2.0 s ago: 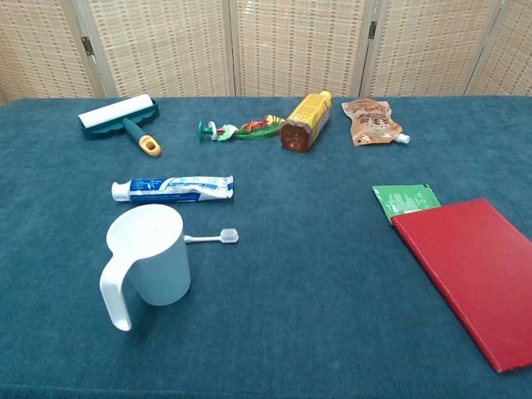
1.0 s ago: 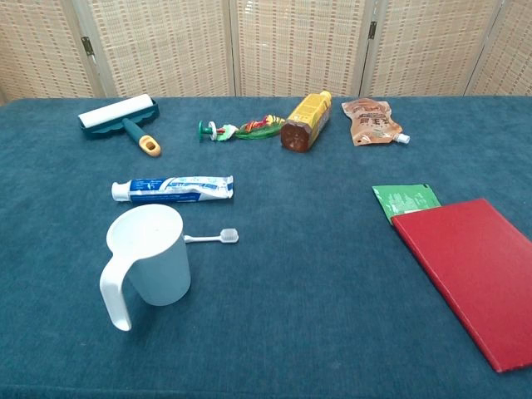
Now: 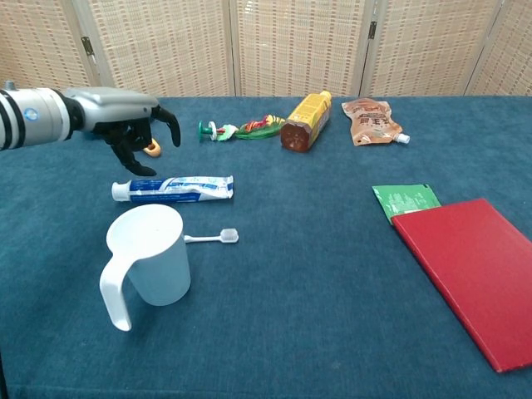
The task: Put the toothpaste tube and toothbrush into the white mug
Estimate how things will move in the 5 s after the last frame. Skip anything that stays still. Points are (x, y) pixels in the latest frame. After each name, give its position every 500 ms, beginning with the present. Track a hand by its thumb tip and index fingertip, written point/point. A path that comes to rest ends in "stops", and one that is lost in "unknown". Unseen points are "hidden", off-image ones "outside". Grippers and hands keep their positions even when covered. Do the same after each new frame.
blue and white toothpaste tube: (175, 190) (175, 190) (179, 192) (180, 191) (176, 169) (148, 119) (91, 89) (75, 117) (87, 165) (110, 202) (125, 211)
five-fingered robot hand: (155, 173)/(177, 145) (189, 191)/(193, 170) (194, 211)/(206, 185) (183, 203)/(200, 181) (186, 178)/(190, 155) (147, 127)/(154, 105) (92, 101)/(102, 78) (71, 133)/(87, 108) (81, 179)/(98, 155) (88, 199)/(124, 165) (61, 152)/(112, 111)

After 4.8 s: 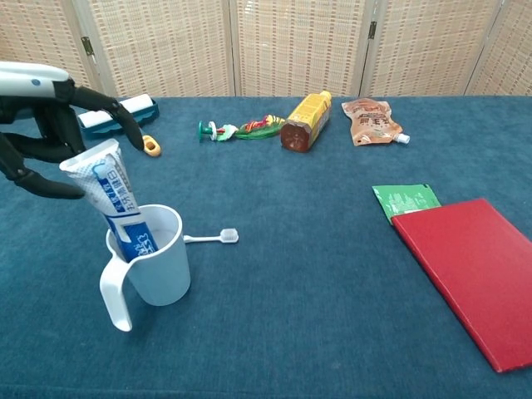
five-fingered robot hand: (83, 194)/(141, 149) (36, 104)/(78, 68) (45, 115)/(70, 86) (84, 189)/(111, 149) (101, 234)/(145, 186) (114, 247)/(162, 197) (121, 241)/(169, 190) (131, 240)/(173, 199) (144, 239)/(177, 208) (163, 240)/(181, 220) (171, 242)/(183, 230)

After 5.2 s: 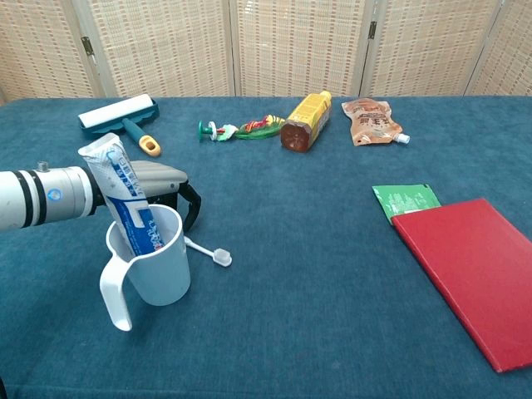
white toothbrush: (180, 238) (183, 235) (179, 216) (127, 140) (75, 81) (22, 40) (18, 59) (46, 96) (66, 105) (63, 119) (70, 137)
five-fingered robot hand: (172, 242)/(184, 231) (175, 239)/(185, 232) (172, 219)/(184, 214) (121, 145)/(137, 135) (69, 95)/(77, 78) (22, 57)/(31, 46) (18, 79)/(30, 65) (47, 130)/(56, 116) (67, 140)/(76, 126) (66, 152)/(72, 139) (75, 168)/(80, 155)

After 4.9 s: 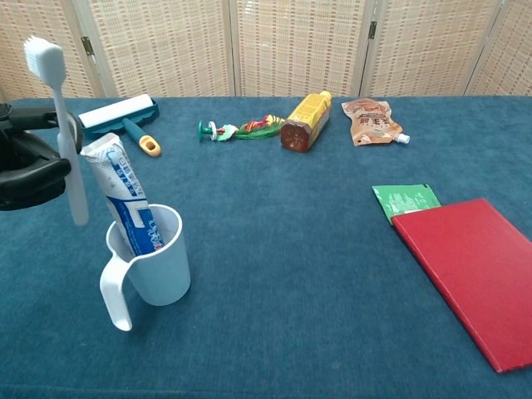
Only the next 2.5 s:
white toothbrush: (64, 134) (87, 145) (102, 159) (121, 186) (168, 219) (155, 212)
five-fingered robot hand: (69, 166)/(74, 153) (91, 173)/(96, 160) (105, 182)/(109, 168) (106, 188)/(124, 162) (90, 178)/(123, 133) (35, 117)/(66, 75)

